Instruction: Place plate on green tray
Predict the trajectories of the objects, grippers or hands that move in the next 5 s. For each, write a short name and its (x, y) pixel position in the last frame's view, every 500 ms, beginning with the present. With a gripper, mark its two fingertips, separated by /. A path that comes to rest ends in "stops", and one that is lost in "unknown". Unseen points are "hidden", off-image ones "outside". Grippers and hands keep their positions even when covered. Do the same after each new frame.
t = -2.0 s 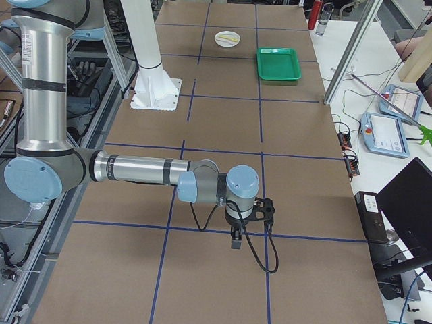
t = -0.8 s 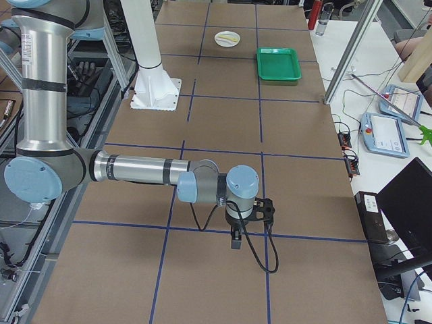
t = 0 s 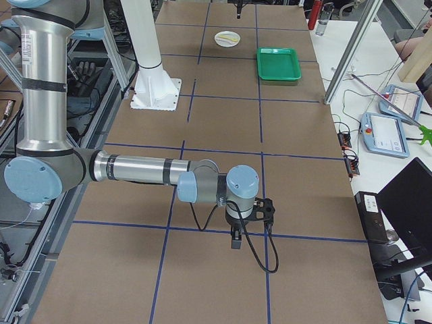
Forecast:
white plate with yellow utensil: (227, 38) (227, 38) (227, 38) (227, 38) (227, 38) (227, 38) (228, 40) (229, 41) (239, 43) (253, 45) (265, 49)
robot's left gripper: (238, 19)/(237, 25) (236, 25)/(234, 31) (233, 29)/(231, 34) (231, 31)/(230, 35) (230, 33)/(229, 36) (229, 35)/(228, 36) (229, 35)/(229, 35) (229, 36)/(229, 36) (235, 37)/(235, 37) (250, 41)/(250, 41) (261, 45)/(261, 45)

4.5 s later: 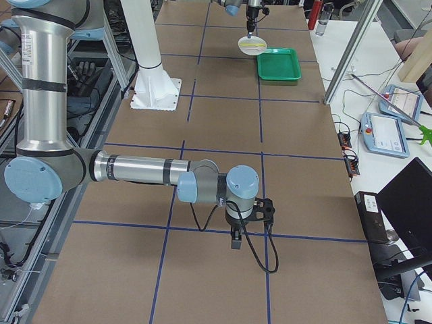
white plate with yellow utensil: (252, 45) (264, 49) (275, 53) (280, 59) (278, 64) stops
robot's left gripper: (249, 40)/(249, 40) (260, 45)/(260, 45) (270, 49)/(270, 49) (271, 56)/(271, 56) (269, 57)/(271, 57) (270, 43)/(275, 44) (258, 35)/(260, 37) (252, 17)/(251, 21) outside/(248, 1) outside outside

